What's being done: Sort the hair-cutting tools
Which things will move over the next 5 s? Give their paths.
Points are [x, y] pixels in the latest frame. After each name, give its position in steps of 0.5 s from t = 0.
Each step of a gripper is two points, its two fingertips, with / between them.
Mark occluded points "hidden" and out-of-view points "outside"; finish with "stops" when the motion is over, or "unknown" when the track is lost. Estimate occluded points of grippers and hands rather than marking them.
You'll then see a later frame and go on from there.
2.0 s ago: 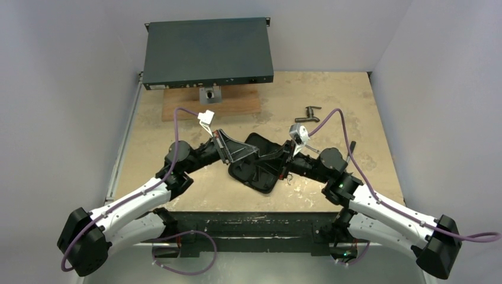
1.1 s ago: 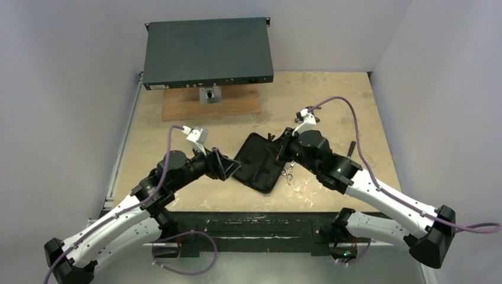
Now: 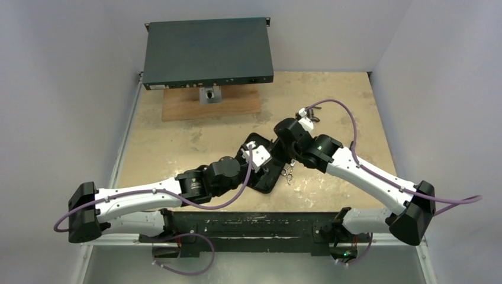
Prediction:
black hair clip: [271, 148] [271, 149] [271, 150] [271, 150] [269, 150] [268, 148] [270, 148] [271, 147] [265, 147] [260, 149] [254, 153]
robot's left gripper: [258, 155]/[267, 167] [261, 159]/[264, 163] [261, 157]/[261, 158] [259, 157]/[259, 158] [257, 158]/[258, 159] [258, 158]/[258, 159] [249, 153]/[260, 162] [219, 153]/[232, 156] [216, 164]/[228, 165] [219, 164]/[230, 165] [221, 165]/[231, 166]
robot's right gripper: [268, 150]/[270, 151] [268, 150]/[269, 151] [266, 148]/[271, 151] [268, 144]/[276, 149] [267, 144]/[271, 146] [266, 145]/[268, 146] [272, 143]/[273, 143] [273, 139]/[274, 140] [269, 140]/[271, 141] [268, 137]/[269, 138] [264, 136]/[266, 137]

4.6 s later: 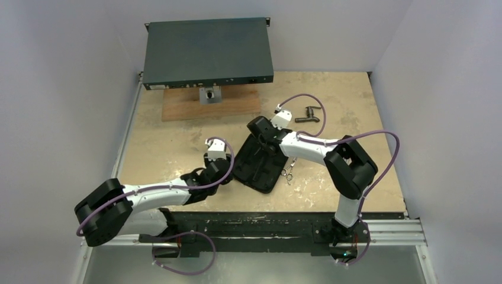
black hair clip: [260, 149] [253, 154] [251, 158] [248, 161] stops
robot's left gripper: [219, 164]/[230, 165] [221, 165]/[231, 166] [221, 166]/[231, 166] [222, 166]/[231, 166] [223, 168]/[232, 168] [229, 172]/[235, 172] [232, 171]/[235, 172] stops
robot's right gripper: [267, 137]/[269, 137] [264, 137]/[266, 137] [260, 139]/[262, 140] [258, 146]/[260, 147] [257, 150]/[259, 151] [253, 146]/[255, 147] [250, 149]/[252, 149] [250, 154]/[252, 154] [249, 156]/[255, 156] [248, 152]/[258, 152] [260, 140]/[262, 140]

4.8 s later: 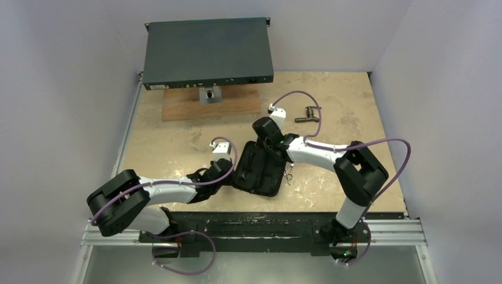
robot's right gripper: [261, 139]/[262, 139] [257, 143]/[259, 143] [255, 149]/[256, 149] [252, 152]/[253, 152] [255, 152]/[257, 152] [248, 147]/[255, 148] [250, 149]/[252, 149] [255, 152]/[257, 152] [253, 149]/[261, 149] [252, 151]/[258, 151] [249, 154]/[254, 154]

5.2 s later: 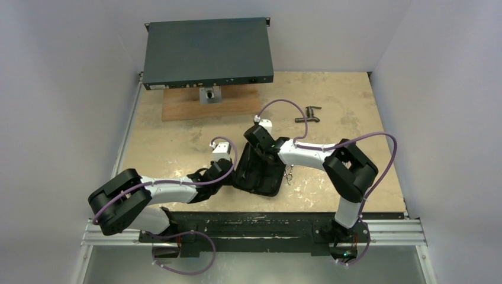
open black zip case: [260, 169] [261, 170] [264, 174] [267, 175] [269, 175] stops
black hair clip: [249, 158] [251, 160] [257, 164] [260, 166] [263, 166] [264, 166] [264, 166] [264, 166] [262, 166] [253, 160] [252, 159]
robot's left gripper: [234, 171]/[235, 171] [234, 171]/[235, 171] [236, 171]/[237, 171] [236, 172]/[236, 172] [236, 172]/[237, 172] [242, 173]/[248, 175] stops
robot's right gripper: [251, 155]/[255, 155] [252, 156]/[255, 157] [256, 159]/[259, 159] [260, 159]/[262, 159] [262, 159]/[265, 160] [263, 160]/[265, 160] [263, 160]/[265, 160] [264, 160]/[266, 160] [266, 160]/[272, 160] [262, 157]/[268, 158] [261, 158]/[267, 158]

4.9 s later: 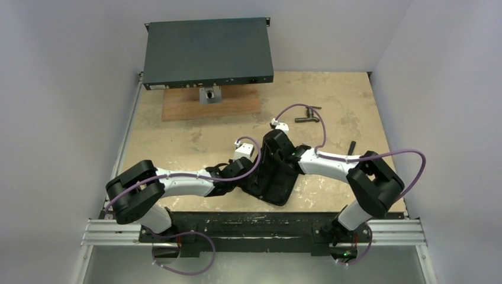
robot's right gripper: [261, 157]/[267, 158] [263, 161]/[265, 161] [265, 163]/[267, 163] [273, 160]/[274, 161] [273, 159]/[275, 159] [275, 148]/[276, 148] [274, 152]/[275, 153] [274, 153]/[275, 153] [273, 144]/[274, 144] [272, 155]/[274, 155] [274, 155]/[278, 156]

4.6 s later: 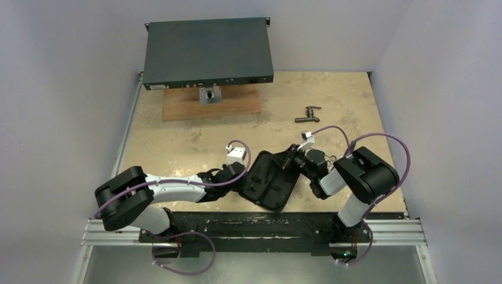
open black zip case: [269, 181] [271, 181] [271, 182] [270, 182] [267, 183] [262, 182] stops
black hair clip: hidden hidden hidden hidden hidden hidden [236, 163] hidden hidden hidden [227, 142]
robot's left gripper: [242, 179]/[243, 179] [242, 179]/[243, 179] [244, 178]/[245, 179] [244, 179]/[245, 179] [239, 178]/[240, 178] [232, 179]/[233, 179] [224, 170]/[235, 171] [225, 160]/[235, 162] [231, 158]/[241, 160] [235, 158]/[237, 158] [232, 149]/[233, 149]
robot's right gripper: [272, 155]/[273, 155] [274, 155]/[279, 156] [272, 146]/[281, 147] [274, 152]/[284, 153] [275, 151]/[287, 153] [257, 150]/[268, 150] [256, 149]/[267, 149] [265, 160]/[276, 160] stops

